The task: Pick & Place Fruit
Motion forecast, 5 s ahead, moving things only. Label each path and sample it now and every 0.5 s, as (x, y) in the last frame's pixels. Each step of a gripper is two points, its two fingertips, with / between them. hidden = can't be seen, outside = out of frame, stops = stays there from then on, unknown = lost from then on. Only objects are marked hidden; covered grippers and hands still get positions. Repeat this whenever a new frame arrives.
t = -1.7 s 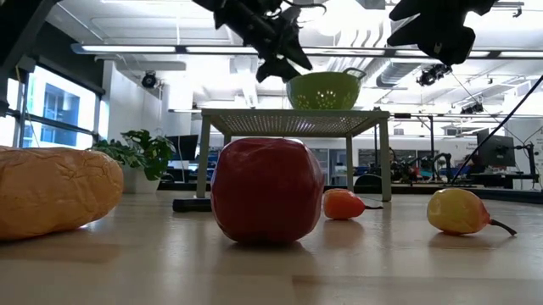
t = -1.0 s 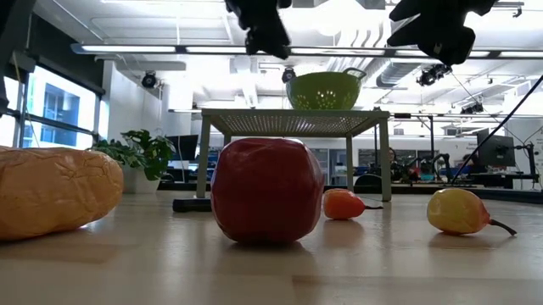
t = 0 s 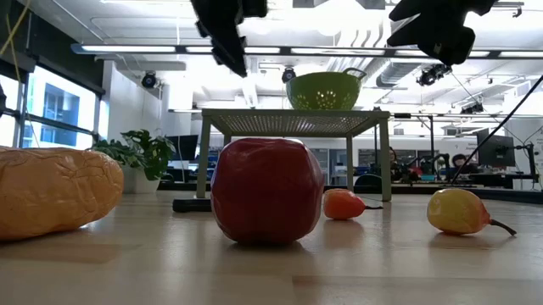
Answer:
robot's left gripper: (243, 77)/(240, 65) (217, 81)/(214, 67) (199, 66)/(193, 49) (184, 75)/(176, 58) (172, 105)/(165, 88) (184, 71)/(173, 48) (187, 71)/(177, 50) (187, 71)/(177, 49) (187, 71)/(177, 49) (186, 73)/(177, 51) (183, 77)/(174, 57)
robot's right gripper: (392, 22)/(390, 43) (389, 16)/(388, 37) (386, 9)/(385, 32) (383, 15)/(379, 39) (367, 31)/(361, 59) (353, 25)/(344, 54) (344, 101)/(334, 115) (342, 159)/(336, 162) (341, 200)/(338, 197) (338, 210)/(337, 208) (336, 209)/(335, 209)

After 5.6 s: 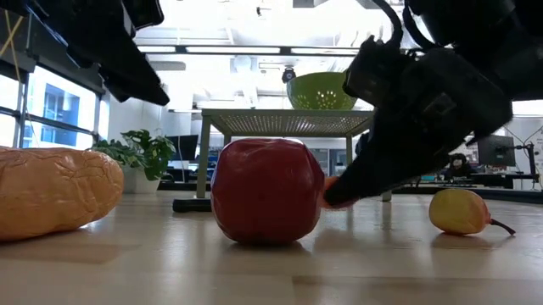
small orange-red pepper: (338, 192) (314, 106) (308, 36) hidden (333, 14) (339, 34) (345, 58) (349, 71) hidden hidden hidden
robot's right gripper: (329, 196)/(328, 199) (303, 108)/(304, 116) (298, 30)/(299, 42) outside (320, 4)/(322, 12) (329, 46)/(333, 52) (339, 62)/(344, 67) (342, 75)/(347, 79) (339, 86)/(345, 89) (336, 81)/(341, 85) (330, 74)/(340, 81)

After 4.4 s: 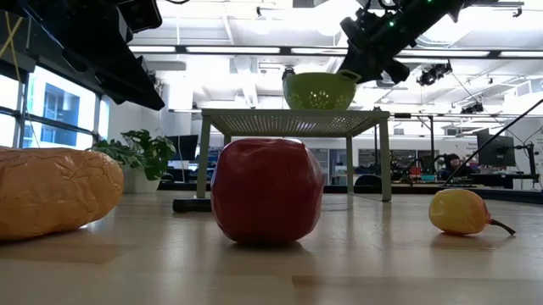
robot's left gripper: (162, 105)/(152, 89) (162, 105)/(152, 89) (161, 105)/(151, 87) (144, 96)/(131, 74) (141, 72)/(122, 45) (145, 52)/outside (188, 81)/(144, 28) (227, 91)/(185, 46) (243, 87)/(197, 35) (267, 81)/(228, 24) (277, 123)/(231, 80)
robot's right gripper: (336, 81)/(341, 85) (332, 77)/(341, 83) (336, 43)/(344, 55) (358, 23)/(360, 40) (369, 20)/(369, 39) (372, 17)/(372, 37) (371, 17)/(371, 36) (371, 17)/(371, 36) (371, 15)/(371, 35) (368, 11)/(368, 31) (366, 8)/(367, 29)

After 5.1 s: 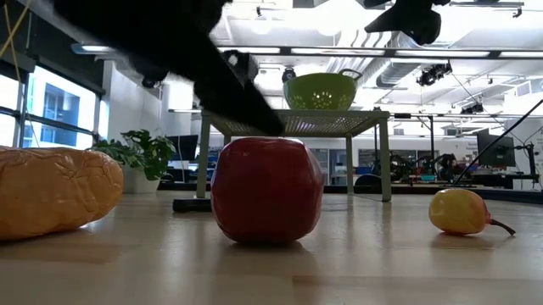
red apple: (267, 191) (267, 191) (267, 191) (267, 191) (272, 176) (276, 112) (283, 63) (289, 40) (297, 25) (303, 13) (298, 3)
robot's left gripper: (280, 134)/(237, 97) (287, 174)/(243, 168) (294, 189)/(255, 192) (296, 203)/(266, 212) (291, 204)/(272, 209) (293, 129)/(277, 115) (301, 72)/(299, 56) (301, 44)/(303, 32) (305, 33)/(311, 23) (305, 23)/(314, 13) (300, 7)/outside
robot's right gripper: (366, 8)/(367, 29) (366, 9)/(367, 29) (367, 9)/(368, 30) (367, 9)/(368, 30) (368, 9)/(368, 30) (378, 7)/(376, 30) outside/(393, 24) outside/(398, 20) outside/(397, 20) outside/(397, 20) outside/(395, 22)

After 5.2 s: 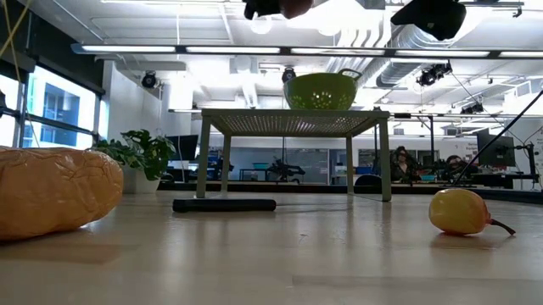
red apple: (294, 2) (299, 28) (303, 52) (305, 67) hidden hidden hidden hidden hidden hidden hidden
robot's left gripper: (297, 9)/outside (298, 35)/(305, 23) (307, 63)/(315, 54) (303, 72)/(311, 65) (306, 78)/(315, 71) (303, 74)/(312, 66) (274, 53)/(280, 42) (256, 58)/(254, 43) (234, 52)/(225, 33) (188, 64)/(165, 39) (156, 68)/(126, 39)
robot's right gripper: outside/(395, 22) (396, 14)/(391, 37) (395, 23)/(390, 44) (395, 23)/(390, 45) (396, 24)/(390, 45) (396, 23)/(390, 45) (405, 16)/(396, 41) (423, 38)/(406, 62) (431, 22)/(410, 56) outside/(437, 35) (494, 49)/(453, 82)

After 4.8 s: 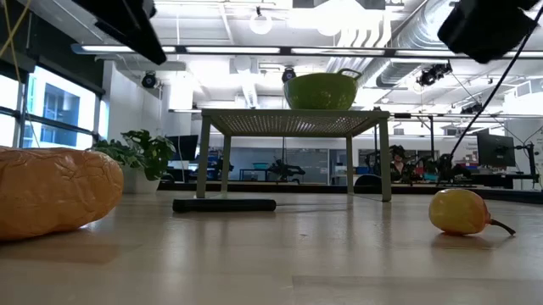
small yellow pepper: (459, 212) (459, 212) (459, 212) (457, 211) (440, 192) (383, 104) (338, 47) (329, 35) (333, 54) hidden hidden
robot's left gripper: (163, 61)/(135, 33) (153, 74)/(124, 49) (154, 74)/(125, 49) (154, 74)/(125, 49) (142, 86)/(111, 70) (134, 91)/(110, 87) (153, 84)/(140, 80) (163, 92)/(156, 91) (162, 93)/(155, 91) (163, 93)/(157, 88) (165, 92)/(158, 82)
robot's right gripper: (496, 9)/(456, 50) (480, 114)/(441, 128) (454, 179)/(424, 178) (460, 223)/(432, 215) (446, 215)/(436, 214) (372, 105)/(370, 112) (325, 35)/(326, 45) (319, 27)/(322, 34) (325, 52)/(329, 57) (328, 75)/(332, 78) (329, 76)/(334, 80)

